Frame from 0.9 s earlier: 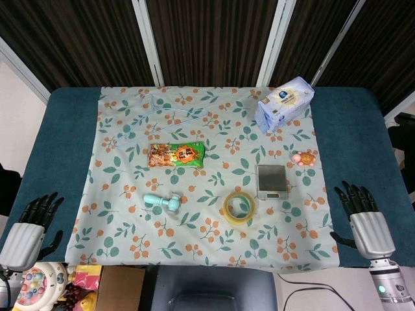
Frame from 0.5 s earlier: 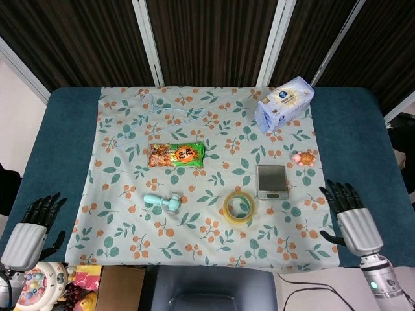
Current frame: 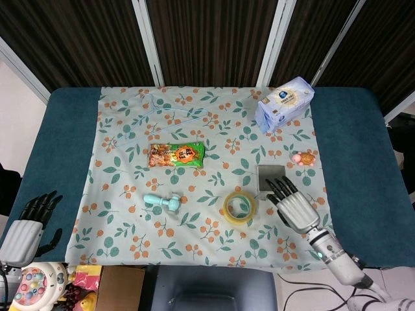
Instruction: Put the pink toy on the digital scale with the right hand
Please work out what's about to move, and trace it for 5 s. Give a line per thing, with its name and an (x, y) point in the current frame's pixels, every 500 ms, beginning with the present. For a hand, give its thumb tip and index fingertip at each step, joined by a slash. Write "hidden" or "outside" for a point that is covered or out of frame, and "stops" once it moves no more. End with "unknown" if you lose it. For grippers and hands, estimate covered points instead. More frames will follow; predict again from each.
pink toy turtle: (304, 159) (304, 159) (304, 159) (304, 159) (304, 159) (304, 159) (304, 159) (304, 159) (306, 159) (300, 156) (271, 172)
left robot hand: (60, 229)/(62, 196) (58, 231)/(60, 197) (58, 230)/(60, 197) (58, 231)/(60, 198) (58, 232)/(59, 198) (58, 232)/(59, 198) (57, 230)/(59, 197) (56, 228)/(57, 195) (54, 228)/(55, 195) stops
right robot hand: (267, 196)/(266, 179) (262, 190)/(260, 175) (261, 192)/(258, 176) (261, 192)/(258, 177) (260, 192)/(258, 178) (282, 190)/(276, 165) (304, 176)/(298, 148) (303, 168)/(300, 145) (302, 167)/(300, 149) (297, 163)/(295, 146) (269, 180)/(263, 163)

